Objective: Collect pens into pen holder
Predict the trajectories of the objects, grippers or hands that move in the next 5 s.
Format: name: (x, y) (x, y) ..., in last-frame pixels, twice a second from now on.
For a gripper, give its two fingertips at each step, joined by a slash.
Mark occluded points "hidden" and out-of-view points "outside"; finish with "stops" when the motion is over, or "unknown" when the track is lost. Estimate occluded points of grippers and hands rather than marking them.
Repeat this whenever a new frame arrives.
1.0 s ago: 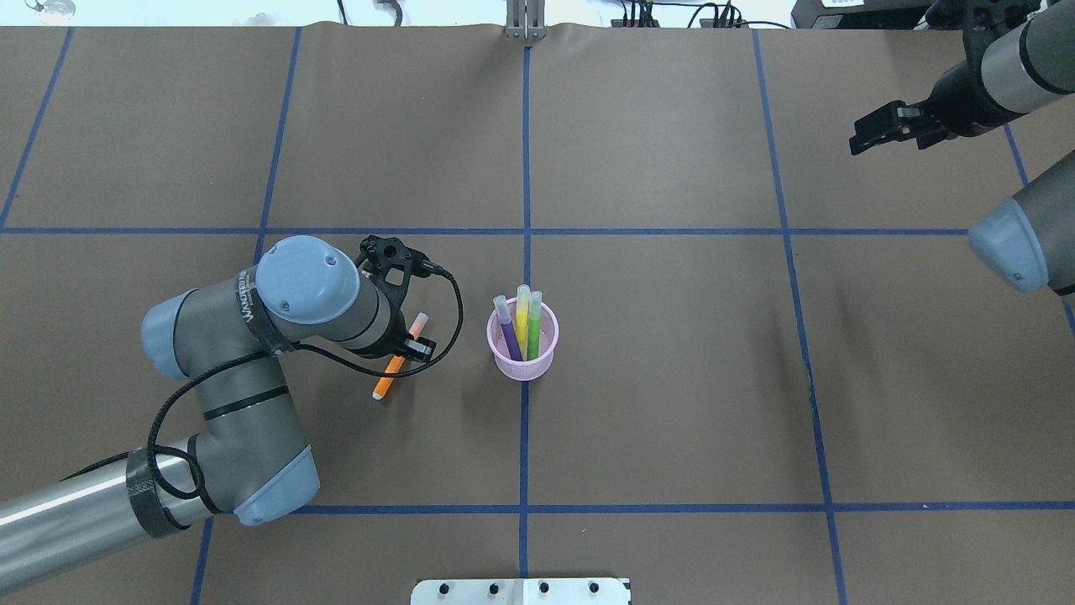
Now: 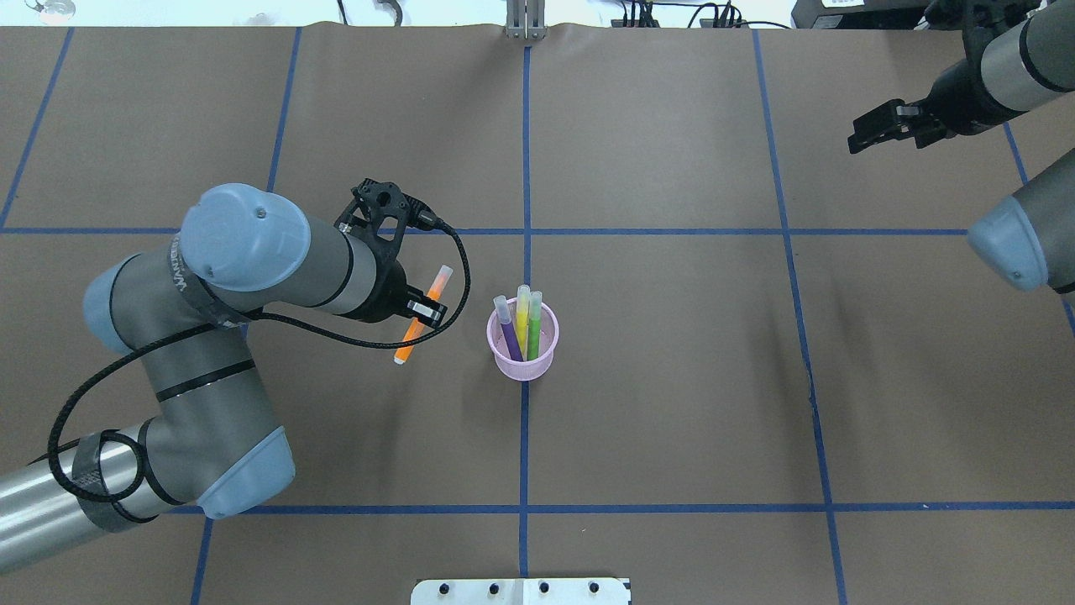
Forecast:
orange highlighter pen: (423, 314) (473, 302) (521, 291) (538, 296) (541, 325) (543, 336) stops
robot's left gripper: (426, 306)/(436, 311) (483, 293)/(492, 300) (524, 283)/(531, 290) (541, 281)/(548, 288) (539, 283)/(548, 295) (510, 267)/(542, 304) (427, 237)/(468, 265) (282, 172)/(326, 192) (97, 132)/(143, 161) outside outside
robot's right gripper: (853, 147)/(915, 141) (852, 146)/(915, 141) (852, 145)/(914, 140) (851, 144)/(913, 139) (851, 144)/(913, 138) (870, 132)/(933, 127) (980, 119)/(1045, 107) outside outside outside outside

